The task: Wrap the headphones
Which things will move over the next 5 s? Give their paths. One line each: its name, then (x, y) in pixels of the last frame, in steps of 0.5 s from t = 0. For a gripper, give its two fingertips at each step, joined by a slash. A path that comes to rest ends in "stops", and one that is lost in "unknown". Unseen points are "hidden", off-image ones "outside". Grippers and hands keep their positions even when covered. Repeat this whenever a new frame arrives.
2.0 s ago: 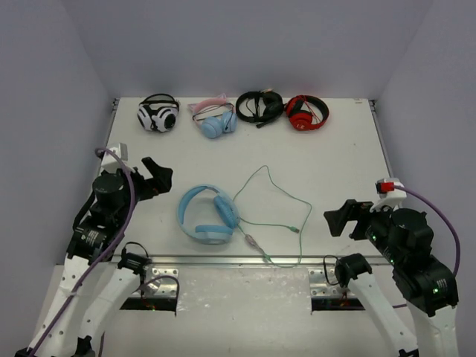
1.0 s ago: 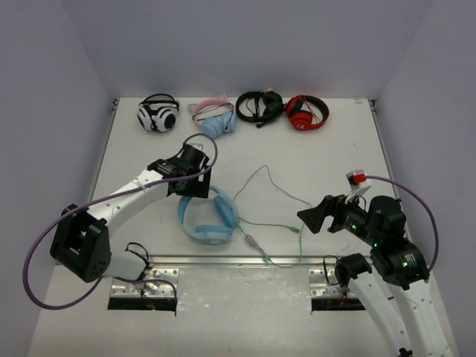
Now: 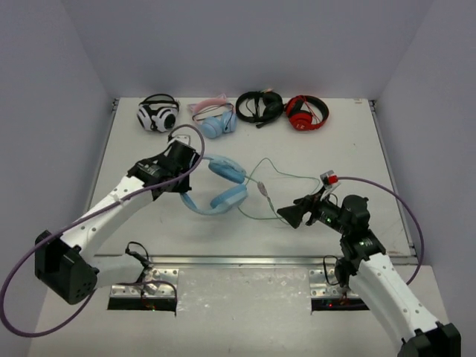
light blue headphones with green cable: (216, 185) (214, 158) (203, 119) (207, 138) (213, 144) (228, 171) (230, 173) (231, 174) stops
robot's left gripper: (179, 189)/(180, 189) (171, 162)/(173, 162) (158, 124)/(159, 124) (163, 142)/(165, 142) (170, 143)/(172, 143) (196, 165)/(197, 166) (200, 168)/(201, 169) stops
robot's right gripper: (278, 210)/(292, 201) (254, 200)/(258, 192) (279, 158)/(279, 157) (318, 168)/(318, 167) (311, 158)/(311, 158) (278, 146)/(278, 146) (236, 162)/(236, 161) (239, 160)/(242, 154) (245, 157)/(245, 157) (232, 155)/(233, 153) (227, 157)/(231, 145)

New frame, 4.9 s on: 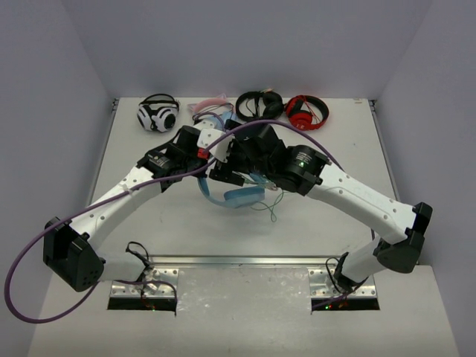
light blue headphones with green cable: (232, 177) (233, 177) (238, 179) (239, 179) (242, 182) (233, 181) (223, 128) (209, 97) (210, 97) (200, 93) (208, 94)
robot's left gripper: (202, 169)/(204, 170) (203, 170)/(204, 170) (207, 172)/(208, 172) (207, 172)/(209, 173) (212, 173)/(214, 174) (205, 165)/(206, 165) (184, 124)/(186, 125) (166, 99)/(167, 99) (169, 103)/(171, 102) (161, 103)/(162, 102) (160, 98)/(162, 97)
robot's right gripper: (225, 167)/(235, 137) (230, 150)/(231, 148) (235, 146)/(236, 143) (233, 148)/(234, 145) (244, 142)/(248, 133) (245, 161)/(260, 140) (227, 165)/(232, 154) (219, 165)/(222, 158) (207, 173)/(211, 156) (198, 162)/(198, 162) (209, 185)/(209, 185)

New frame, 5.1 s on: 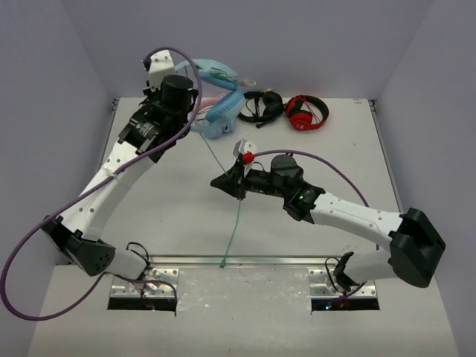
light blue headphones with green cable: (210, 94) (222, 141) (243, 154) (252, 162) (254, 161) (254, 143) (228, 100) (237, 68) (225, 116) (230, 135) (249, 153)
robot's left gripper: (160, 102)/(162, 102) (191, 131)/(192, 132) (213, 135)/(215, 135) (221, 139)/(222, 140) (227, 138)/(228, 139) (219, 120)/(220, 121) (181, 82)/(183, 82) (182, 66)/(184, 66) (174, 115)/(175, 115) (198, 130)/(200, 131) (224, 132)/(226, 133)
robot's right gripper: (212, 183)/(212, 183) (232, 156)/(232, 156) (252, 138)/(252, 138) (275, 110)/(278, 107) (286, 112)/(286, 112) (276, 128)/(280, 125) (246, 137)/(246, 137) (218, 185)/(218, 185) (237, 170)/(237, 170) (239, 137)/(239, 137) (265, 116)/(265, 115)

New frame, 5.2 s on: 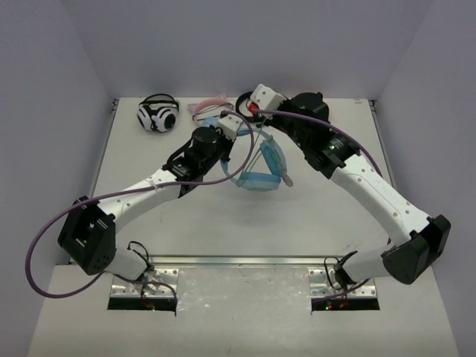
light blue headphones with green cable: (255, 160) (262, 158) (262, 163) (263, 154) (265, 142) (264, 162) (269, 176) (271, 177) stops
robot's left gripper: (230, 139)/(231, 140) (237, 139)/(239, 140) (240, 140)/(241, 141) (242, 129)/(243, 130) (252, 118)/(253, 119) (258, 138)/(258, 139) (267, 155)/(267, 156) (269, 158)/(269, 159) (270, 156)/(272, 165) (263, 131)/(274, 150) (186, 116)/(215, 110)
robot's right gripper: (278, 105)/(279, 103) (292, 109)/(292, 108) (288, 136)/(289, 136) (282, 164)/(288, 162) (320, 171)/(333, 183) (331, 167)/(352, 177) (315, 178)/(332, 184) (312, 179)/(329, 184) (312, 180)/(328, 185) (312, 181)/(328, 185) (319, 174)/(339, 177)

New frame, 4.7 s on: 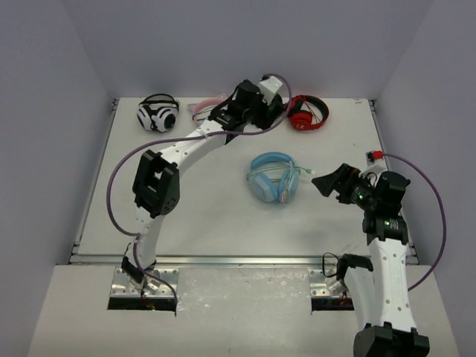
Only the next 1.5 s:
robot's left gripper: (246, 105)/(266, 120) (150, 148)/(178, 136) (121, 180)/(152, 170) (113, 184)/(142, 171)
robot's right gripper: (314, 180)/(332, 184) (319, 173)/(341, 172) (318, 184)/(343, 181) (322, 187)/(348, 187)

